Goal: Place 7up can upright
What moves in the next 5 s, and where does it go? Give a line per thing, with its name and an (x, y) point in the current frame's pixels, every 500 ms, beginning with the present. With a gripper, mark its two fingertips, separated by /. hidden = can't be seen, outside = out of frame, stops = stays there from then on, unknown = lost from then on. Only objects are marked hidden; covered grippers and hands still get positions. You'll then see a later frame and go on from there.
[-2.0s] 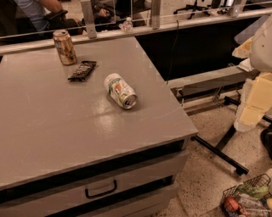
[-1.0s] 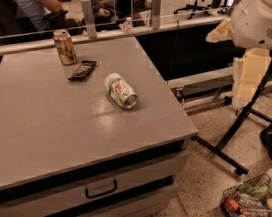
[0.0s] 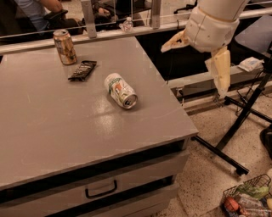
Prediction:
robot gripper: (162, 50)/(222, 96) (156, 51)/(216, 93) (135, 60)/(201, 90) (113, 75)/(186, 90) (106, 78)/(178, 89) (102, 77)/(172, 86) (99, 77)/(165, 84) (94, 82)/(159, 84) (89, 85)/(149, 83) (84, 91)/(144, 85) (80, 99)/(142, 88)

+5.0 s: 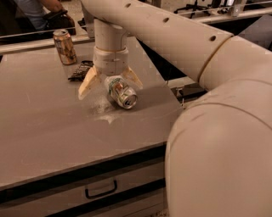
white and green 7up can: (121, 91) (120, 91) (114, 91) (109, 87) (111, 78) (113, 69) (114, 64) (112, 64) (116, 65) (110, 59) (107, 58)
robot gripper: (80, 99)/(142, 88) (84, 103)/(140, 92) (93, 104)/(129, 97) (96, 99)/(122, 97) (95, 88)/(122, 92) (91, 67)/(118, 82) (92, 57)/(115, 78) (94, 54)/(112, 78) (103, 51)/(113, 80) (99, 40)/(105, 72) (101, 34)/(101, 66)

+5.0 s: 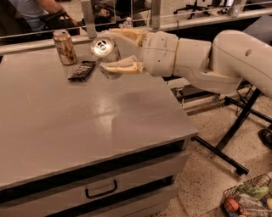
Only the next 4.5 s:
white and green 7up can: (107, 58) (106, 63) (103, 71) (101, 80) (99, 89) (99, 94) (99, 97) (99, 98) (101, 100) (101, 100)
robot gripper: (101, 34)/(101, 66) (104, 37)/(99, 67) (104, 45)/(98, 74) (101, 55)/(96, 83) (99, 64)/(94, 91) (97, 69)/(93, 96) (96, 72)/(93, 98) (99, 68)/(93, 106) (108, 55)/(94, 126) (117, 58)/(101, 131)

